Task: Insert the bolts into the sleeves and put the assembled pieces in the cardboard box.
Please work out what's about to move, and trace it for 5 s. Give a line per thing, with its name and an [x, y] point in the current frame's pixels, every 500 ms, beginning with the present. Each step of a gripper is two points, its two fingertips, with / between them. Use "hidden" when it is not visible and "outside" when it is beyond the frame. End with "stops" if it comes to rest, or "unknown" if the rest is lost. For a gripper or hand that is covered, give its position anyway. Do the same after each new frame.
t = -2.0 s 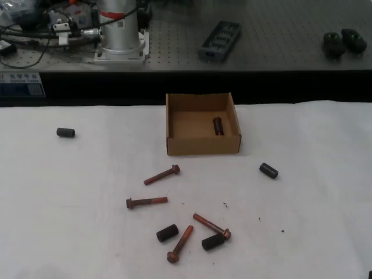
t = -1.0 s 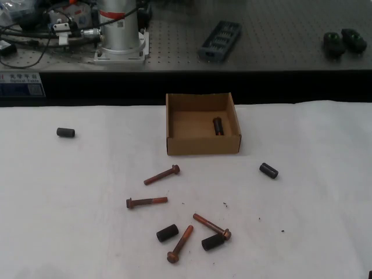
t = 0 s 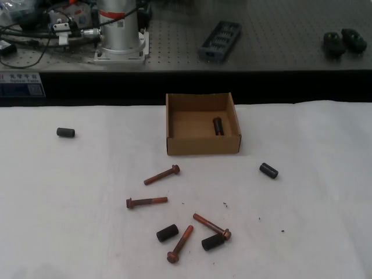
robot's left gripper: outside outside outside outside outside/[3, 235] [23, 227]/[32, 236] [73, 209]/[83, 210] [91, 198]/[100, 198] [87, 202]/[97, 201] [99, 188]/[109, 188] [45, 193]/[57, 192]
robot's right gripper: outside outside outside [359, 257]/[369, 254] outside [349, 158]/[354, 158] [271, 194]/[277, 195] [259, 183]/[264, 183] [263, 178]/[269, 178] [222, 186]/[229, 184] [193, 184]/[199, 179]

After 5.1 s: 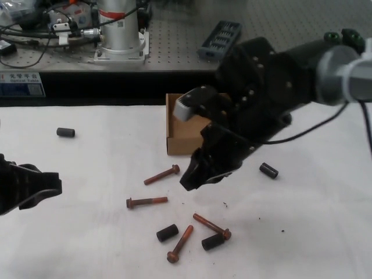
copper flange bolt: [146, 202] [146, 202] [146, 202] [146, 202] [146, 202] [146, 202] [146, 202] [146, 202] [146, 202] [152, 200] [159, 181]
robot's left gripper: [43, 193]/[55, 192] [53, 192]/[64, 188] [54, 187]/[65, 184] [64, 191]/[74, 189] [47, 196]/[59, 194] [36, 208]/[48, 206] [36, 211]/[48, 210] [35, 213]/[47, 212] [35, 215]/[47, 213] [36, 216]/[48, 214] [32, 211]/[44, 209]
robot's right gripper: [188, 181]/[194, 176] [188, 190]/[193, 183] [203, 144]/[209, 138] [170, 179]/[177, 170] [159, 202]/[162, 190] [151, 193]/[152, 180] [139, 206]/[138, 192] [143, 208]/[143, 195] [145, 203]/[145, 193] [157, 201]/[157, 195] [165, 186]/[166, 184]

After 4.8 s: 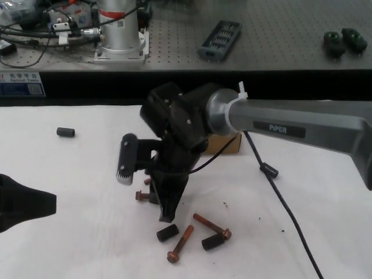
copper flange bolt: [155, 198] [166, 156] [189, 153] [209, 170] [224, 185] [242, 188] [250, 186] [250, 187] [250, 187] [250, 187] [260, 175]
black cylindrical sleeve: [167, 233] [167, 233] [167, 233] [167, 233] [167, 233] [167, 233] [167, 233] [167, 233] [167, 233] [167, 233] [182, 236]
copper flange bolt: [180, 245] [180, 245] [180, 245] [180, 245] [180, 245] [180, 245] [180, 245] [180, 245] [180, 245] [180, 245] [192, 249]
robot's left gripper: [34, 209]/[46, 207] [26, 212]/[39, 211] [80, 210]/[91, 214] [141, 230]/[149, 239] [151, 215]/[158, 225] [160, 241]/[165, 252] [161, 232]/[165, 243] [158, 226]/[164, 243] [161, 229]/[169, 244] [160, 234]/[165, 245] [167, 237]/[173, 244]
robot's right gripper: [158, 197]/[159, 192] [167, 154]/[168, 152] [192, 143]/[193, 142] [212, 176]/[213, 175] [224, 179]/[225, 177] [235, 190]/[236, 188] [251, 186]/[252, 185] [251, 186]/[252, 185] [251, 186]/[252, 185] [251, 186]/[252, 185] [256, 180]/[257, 179]

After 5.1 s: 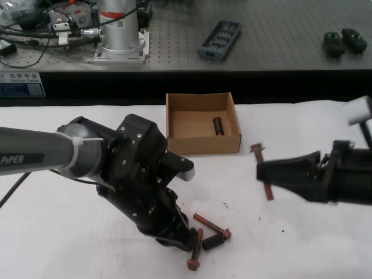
copper flange bolt: [263, 171] [264, 162] [253, 148] [231, 169] [222, 176] [221, 179] [220, 186] [222, 183] [224, 192] [227, 188] [224, 174]
black cylindrical sleeve: [187, 237] [204, 188] [183, 188] [207, 215] [217, 229] [216, 230] [217, 230] [214, 221] [209, 211] [213, 209] [216, 212]
robot's left gripper: [176, 240]/[182, 246] [199, 195]/[206, 199] [181, 197]/[189, 198] [204, 223]/[211, 225] [212, 241]/[220, 244] [211, 240]/[219, 244] [211, 237]/[218, 245] [203, 231]/[211, 239] [205, 221]/[213, 228] [210, 220]/[217, 226] [213, 223]/[220, 229]
robot's right gripper: [265, 169]/[266, 168] [263, 163]/[264, 163] [253, 149]/[253, 150] [224, 174]/[224, 175] [221, 177]/[221, 178] [221, 187]/[220, 187] [221, 190]/[220, 189] [218, 166]/[218, 164] [224, 197]/[224, 195] [226, 191]/[226, 189] [223, 179]/[223, 177]

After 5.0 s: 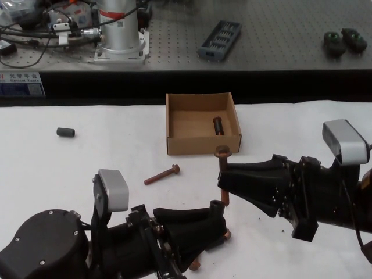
copper flange bolt: [224, 174] [223, 173] [223, 173] [223, 173] [221, 183] [223, 185] [221, 190] [221, 189] [224, 186] [227, 183] [228, 181]
black cylindrical sleeve: [216, 212] [212, 213] [213, 215] [217, 220] [221, 227] [220, 226] [222, 229] [222, 225] [222, 222] [220, 218] [216, 210]
robot's left gripper: [213, 223]/[220, 229] [210, 223]/[217, 229] [210, 224]/[217, 230] [214, 229]/[220, 236] [217, 236]/[223, 243] [217, 235]/[222, 242] [219, 239]/[225, 246] [218, 235]/[224, 241] [216, 228]/[222, 234] [214, 225]/[220, 230] [213, 219]/[219, 225]
robot's right gripper: [223, 179]/[223, 177] [223, 177]/[223, 175] [223, 176]/[222, 174] [221, 177]/[221, 176] [221, 187]/[221, 185] [222, 188]/[222, 186] [220, 193]/[220, 192] [220, 194]/[220, 193] [225, 190]/[225, 188] [225, 189]/[225, 187] [227, 193]/[225, 189]

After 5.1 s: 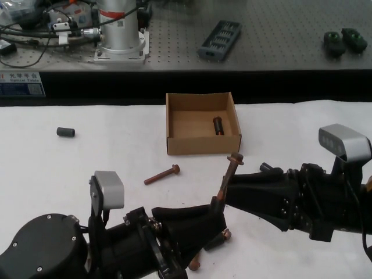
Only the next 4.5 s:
copper flange bolt: [228, 180] [218, 156] [205, 129] [210, 154] [217, 197] [218, 208] [217, 213] [215, 212] [215, 197] [201, 124]
black cylindrical sleeve: [216, 209] [209, 185] [198, 159] [207, 168] [221, 187] [223, 199] [223, 205] [216, 204] [216, 188] [202, 115]
robot's left gripper: [211, 217]/[218, 222] [212, 208]/[218, 213] [196, 169]/[203, 172] [206, 178]/[213, 182] [218, 201]/[224, 206] [218, 212]/[224, 217] [218, 215]/[224, 220] [216, 214]/[222, 218] [219, 207]/[225, 211] [195, 120]/[203, 123]
robot's right gripper: [227, 196]/[225, 189] [228, 196]/[226, 190] [234, 202]/[230, 197] [229, 194]/[229, 193] [236, 190]/[236, 189] [236, 191]/[236, 191] [237, 193]/[236, 193] [227, 202]/[226, 201] [238, 192]/[238, 192] [253, 218]/[252, 217]

